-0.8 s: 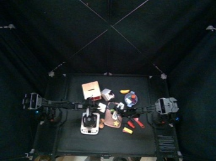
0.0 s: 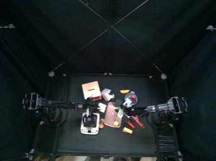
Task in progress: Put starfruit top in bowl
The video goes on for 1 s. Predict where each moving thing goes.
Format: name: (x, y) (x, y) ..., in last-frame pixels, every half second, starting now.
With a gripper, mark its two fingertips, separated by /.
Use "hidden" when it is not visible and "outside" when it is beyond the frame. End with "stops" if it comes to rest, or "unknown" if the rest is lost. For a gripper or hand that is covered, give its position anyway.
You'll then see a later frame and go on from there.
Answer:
green starfruit top: (117, 109) (127, 98) (128, 95)
right gripper: (116, 111)/(118, 107) (126, 100)/(128, 96) (127, 97)/(129, 93)

